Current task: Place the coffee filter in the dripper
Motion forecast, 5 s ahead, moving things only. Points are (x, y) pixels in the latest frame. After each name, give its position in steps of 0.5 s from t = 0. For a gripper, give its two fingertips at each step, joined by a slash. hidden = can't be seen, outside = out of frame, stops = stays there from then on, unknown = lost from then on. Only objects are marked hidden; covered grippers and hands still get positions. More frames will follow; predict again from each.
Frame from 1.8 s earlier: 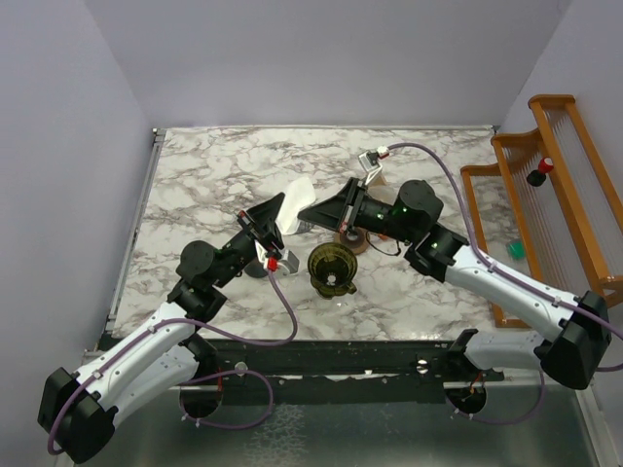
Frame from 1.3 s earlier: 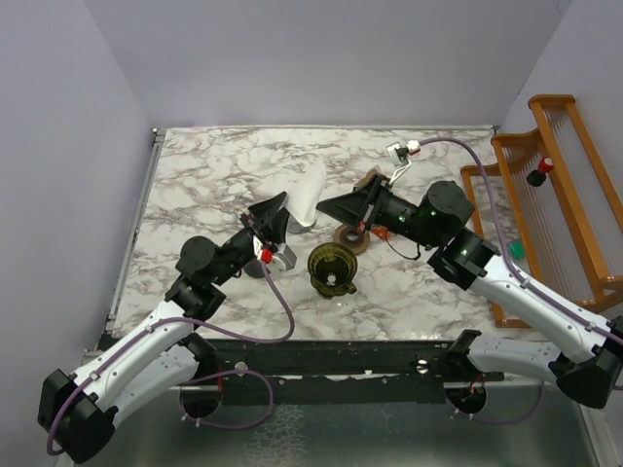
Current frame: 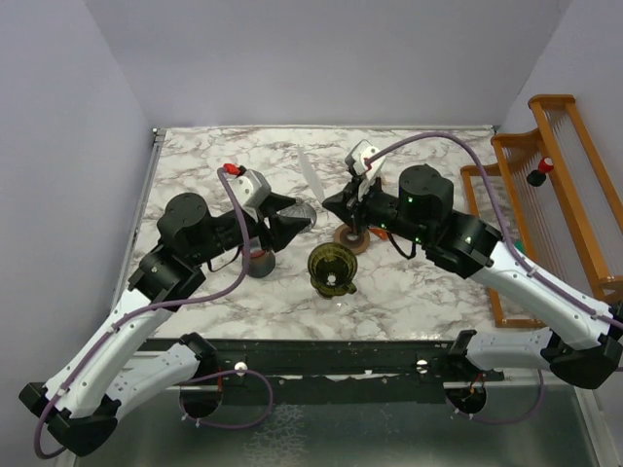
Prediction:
white paper coffee filter: (311, 177) (307, 180) (309, 180) (313, 181) (314, 187) (313, 191) (307, 193) (298, 192) (297, 193) (297, 197) (296, 200)
robot's left gripper: (297, 200)/(310, 218) (292, 190)/(309, 200) (294, 182)/(309, 188) (303, 185)/(312, 187) (310, 190)/(310, 190) (307, 192)/(307, 192) (304, 195)/(304, 195) (299, 194)/(299, 194) (297, 194)/(297, 194) (295, 197)/(295, 197) (287, 197)/(287, 197)
robot's right gripper: (323, 202)/(323, 202) (319, 205)/(319, 205) (321, 205)/(321, 205) (325, 206)/(325, 206) (330, 206)/(330, 206) (323, 205)/(329, 199) (307, 196)/(318, 188) (299, 197)/(312, 189) (300, 191)/(312, 185) (301, 193)/(310, 189) (309, 189)/(309, 189)

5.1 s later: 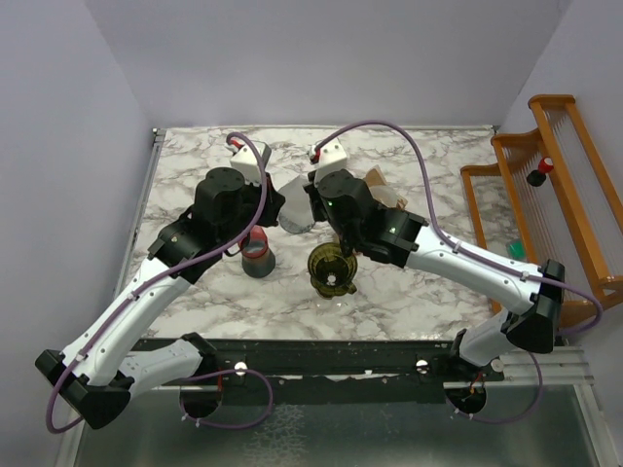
white paper coffee filter: (296, 200) (300, 205) (319, 208) (333, 219) (338, 243) (342, 265) (338, 263) (333, 259) (342, 263) (342, 257) (342, 257)
robot's left gripper: (284, 197)/(284, 197) (279, 197)/(279, 197) (283, 199)/(286, 200) (275, 192)/(287, 200) (284, 202)/(300, 218) (296, 219)/(307, 231) (314, 234)/(316, 237) (325, 240)/(326, 240) (337, 246)/(337, 247) stops
robot's right gripper: (312, 189)/(312, 189) (323, 194)/(323, 194) (329, 195)/(329, 195) (339, 200)/(339, 200) (341, 234)/(341, 234) (342, 258)/(342, 258) (339, 262)/(339, 262) (338, 257)/(338, 257) (341, 256)/(341, 256) (342, 254)/(342, 254) (344, 250)/(350, 248)

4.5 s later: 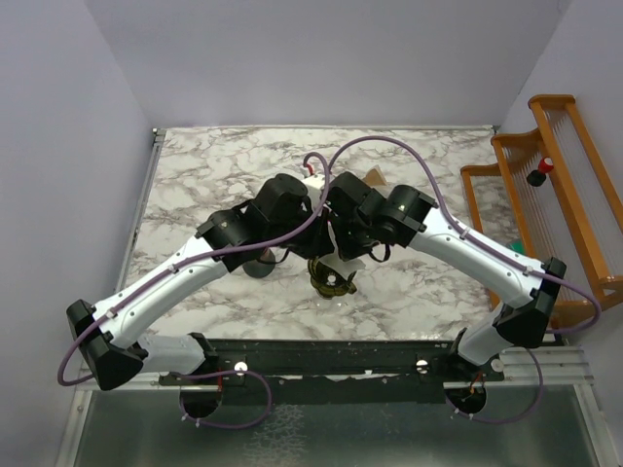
white paper coffee filter: (342, 257) (342, 257) (343, 257) (338, 261) (333, 264) (333, 265) (334, 266) (332, 265) (331, 265) stops
robot's left gripper: (333, 249)/(334, 249) (336, 249)/(337, 250) (339, 250)/(340, 251) (334, 268)/(335, 269) (327, 276)/(331, 278) (328, 272)/(339, 280) (335, 275)/(337, 276) (341, 267)/(341, 267) (334, 267)/(340, 272) (336, 268)/(336, 268) (334, 255)/(334, 255)
robot's right gripper: (342, 254)/(342, 254) (344, 250)/(350, 247) (347, 252)/(359, 248) (360, 237)/(374, 233) (368, 230)/(382, 225) (382, 227)/(396, 224) (386, 230)/(400, 226) (386, 230)/(401, 227) (384, 230)/(398, 226) (380, 231)/(394, 227) (372, 232)/(386, 228)

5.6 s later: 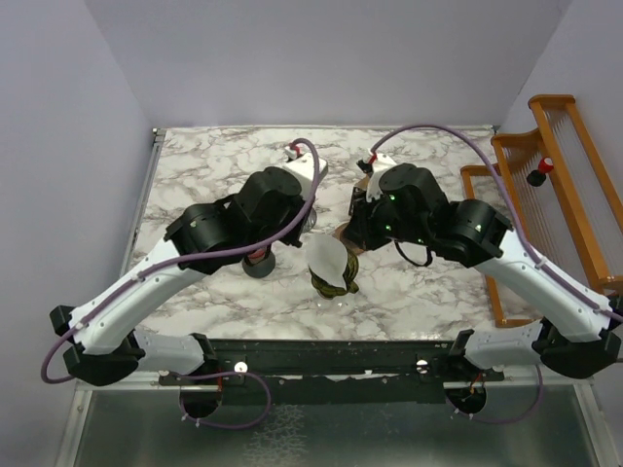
robot's left gripper: (307, 220)/(307, 220) (281, 225)/(282, 225) (267, 233)/(269, 235) (271, 236)/(274, 237) (273, 236)/(276, 237) (274, 238)/(276, 239) (273, 238)/(275, 239) (273, 238)/(275, 239) (273, 238)/(276, 239) (275, 241)/(277, 242) (289, 254)/(290, 255)
robot's right gripper: (344, 233)/(345, 233) (326, 238)/(330, 236) (322, 254)/(333, 249) (325, 259)/(338, 252) (327, 271)/(342, 263) (325, 276)/(340, 268) (325, 277)/(339, 269) (326, 271)/(333, 267) (329, 262)/(329, 262) (347, 244)/(347, 244) (381, 246)/(381, 246)

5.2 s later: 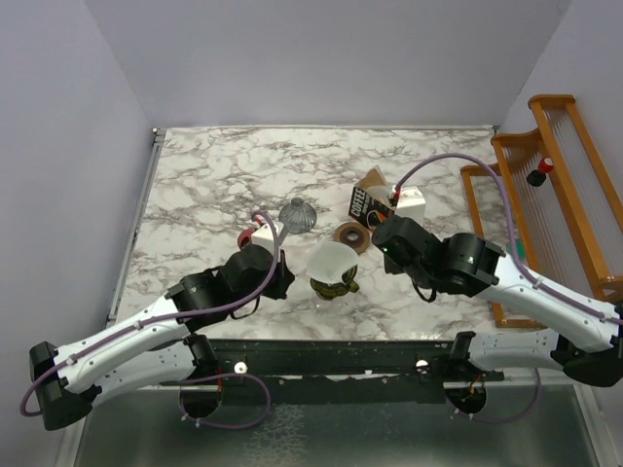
white paper coffee filter: (331, 262) (331, 262) (333, 260) (339, 256) (348, 257) (364, 254) (391, 255) (418, 255) (433, 256) hidden hidden
olive green glass dripper: (334, 270) (334, 270) (336, 269) (340, 268) (349, 268) (364, 267) (390, 268) (416, 269) (430, 270) stops
robot's left gripper: (294, 276)/(294, 276) (308, 301)/(308, 301) (319, 295)/(319, 295) (319, 285)/(319, 285) (327, 285)/(327, 285) (341, 284)/(341, 284) (362, 278)/(362, 278) (394, 272)/(394, 272) (402, 276)/(402, 276) (373, 238)/(375, 238) (304, 210)/(321, 214)
robot's right gripper: (387, 250)/(387, 250) (387, 242)/(387, 242) (396, 242)/(396, 242) (395, 242)/(395, 242) (395, 241)/(395, 241) (396, 241)/(396, 241) (403, 240)/(403, 240) (417, 238)/(417, 238) (423, 235)/(423, 235) (409, 226)/(416, 225) (369, 224)/(383, 221)

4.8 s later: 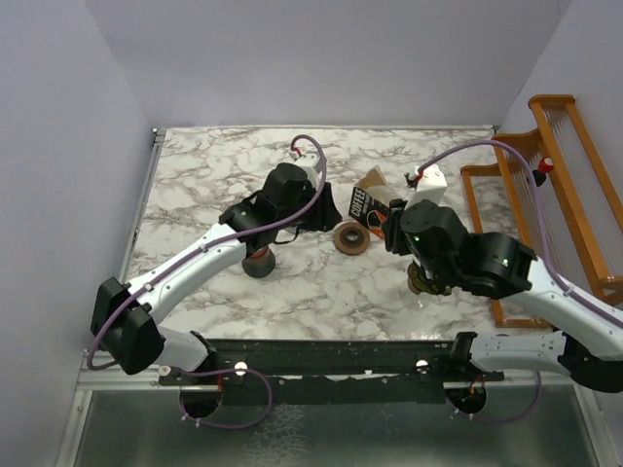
dark carafe with red top: (257, 254) (257, 254) (257, 254) (257, 254) (259, 255) (269, 258) (298, 275) (319, 294) (329, 297) (332, 293) (332, 293)
robot's left gripper: (329, 216)/(342, 218) (263, 204)/(285, 208) (224, 223)/(246, 225) (233, 239)/(245, 240) (243, 242)/(245, 242) (249, 244)/(249, 244) (285, 260)/(285, 260) (306, 278)/(306, 278) (319, 281)/(319, 281) (322, 276)/(322, 276) (320, 271)/(329, 276)
robot's right gripper: (383, 223)/(396, 221) (350, 228)/(366, 223) (337, 234)/(353, 228) (340, 236)/(355, 230) (342, 238)/(357, 232) (345, 235)/(360, 230) (346, 236)/(362, 230) (351, 234)/(367, 229) (356, 235)/(372, 230) (362, 237)/(378, 233) (363, 237)/(379, 232)

